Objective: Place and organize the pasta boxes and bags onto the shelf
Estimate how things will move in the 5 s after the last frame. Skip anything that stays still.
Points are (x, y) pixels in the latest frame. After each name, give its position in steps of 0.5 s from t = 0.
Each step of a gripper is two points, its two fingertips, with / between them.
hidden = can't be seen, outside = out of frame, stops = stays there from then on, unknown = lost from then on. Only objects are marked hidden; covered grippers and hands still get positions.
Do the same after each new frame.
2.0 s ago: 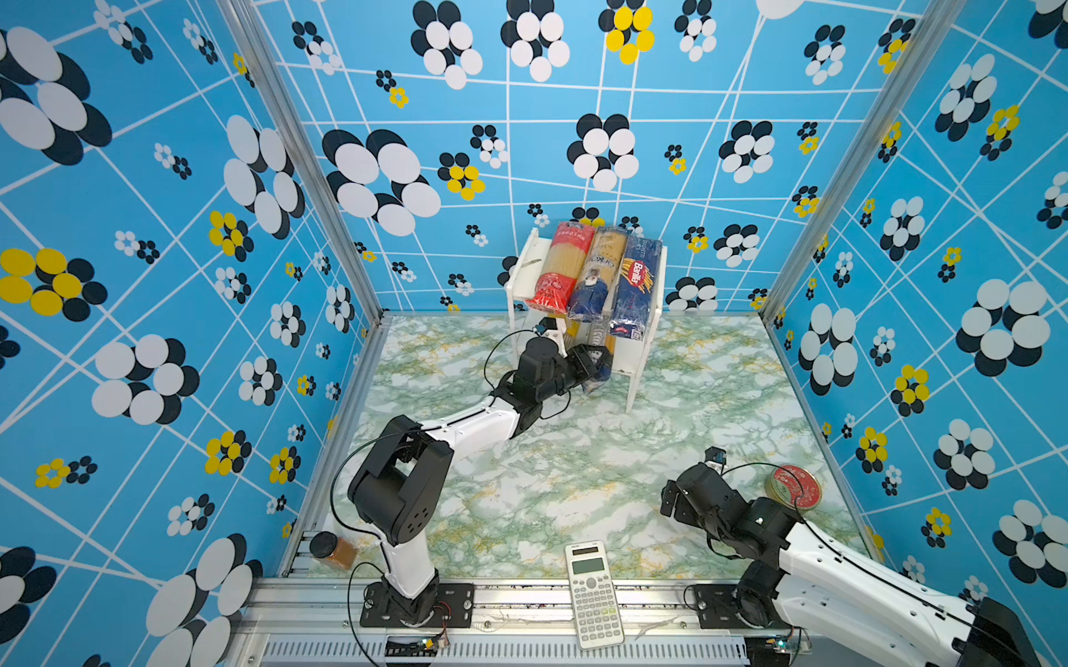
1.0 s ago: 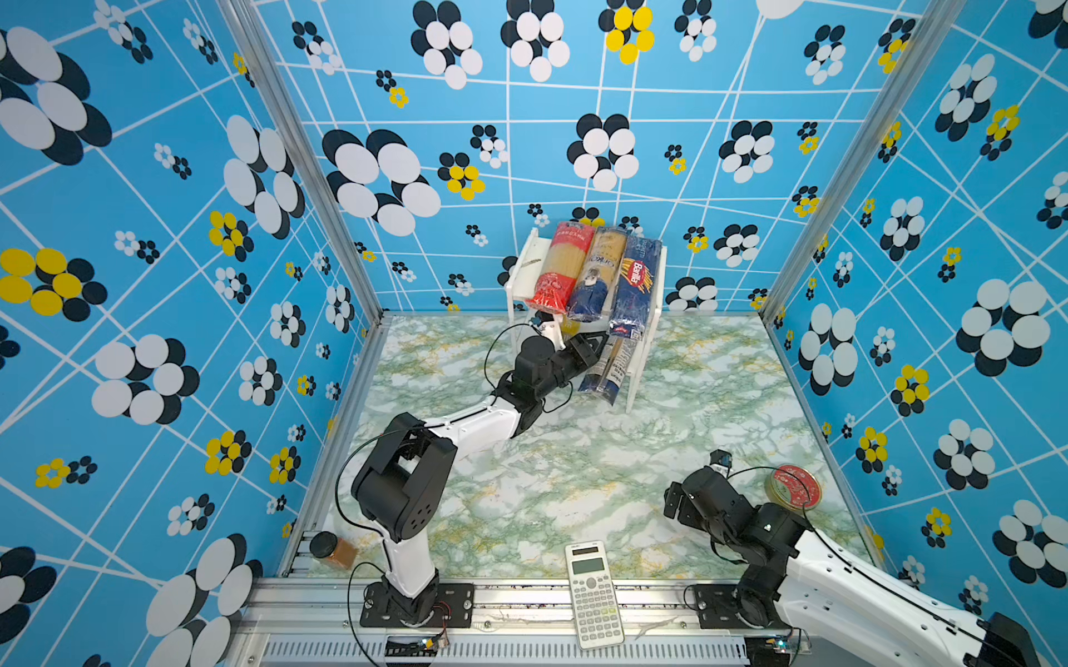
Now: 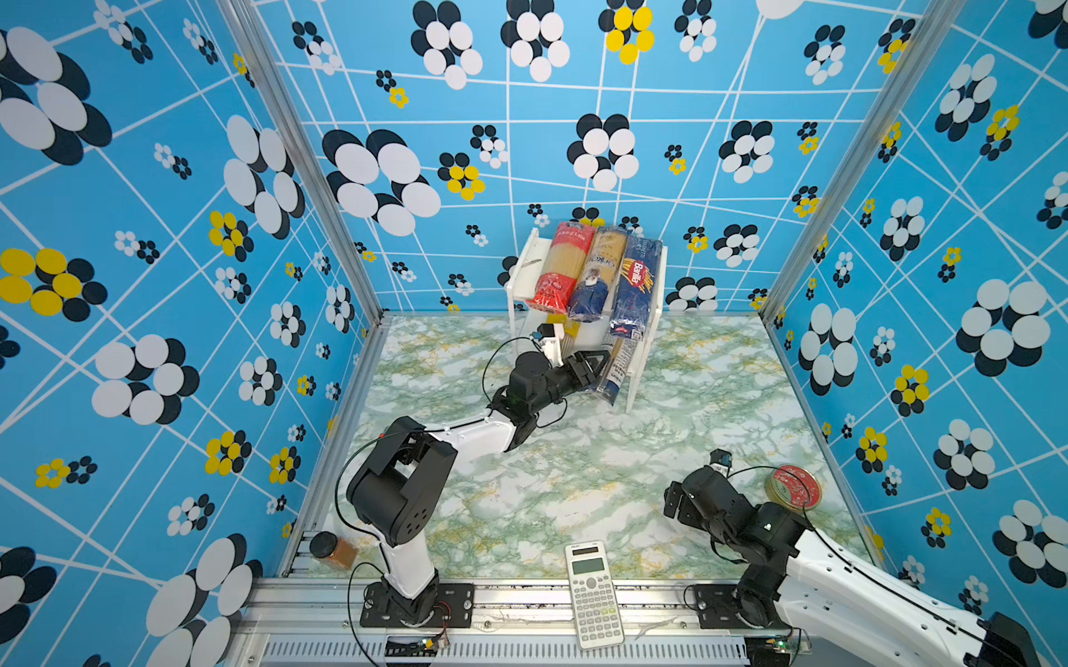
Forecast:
robot's left gripper: (598, 360)/(609, 354) (592, 370)/(608, 366) (577, 392)/(605, 396) (579, 401)/(609, 402) (588, 396)/(611, 392) (594, 393)/(612, 388) (598, 386)/(610, 381) (602, 383)/(606, 381) stops

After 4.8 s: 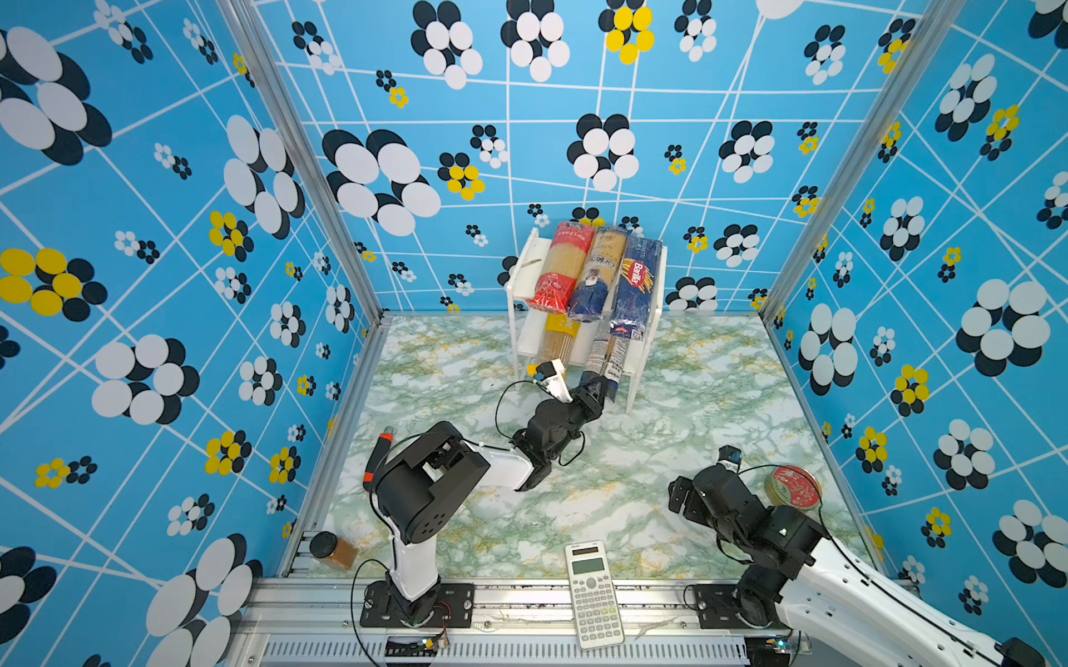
robot's left gripper: (600, 380)/(605, 378) (598, 375)/(603, 372) (591, 370)/(598, 366) (589, 370)/(599, 364) (579, 386)/(599, 375) (584, 406)/(605, 401) (576, 424)/(606, 437) (509, 424)/(548, 441) (466, 402)/(509, 413) (446, 386)/(487, 392) (437, 393)/(477, 397)
robot's right gripper: (671, 486)/(712, 499) (672, 486)/(712, 499) (672, 486)/(712, 499) (672, 485)/(712, 500) (671, 487)/(712, 501) (667, 481)/(709, 493) (666, 462)/(709, 469) (683, 435)/(727, 441) (690, 411)/(733, 414) (696, 400)/(737, 405) (692, 393)/(732, 396)

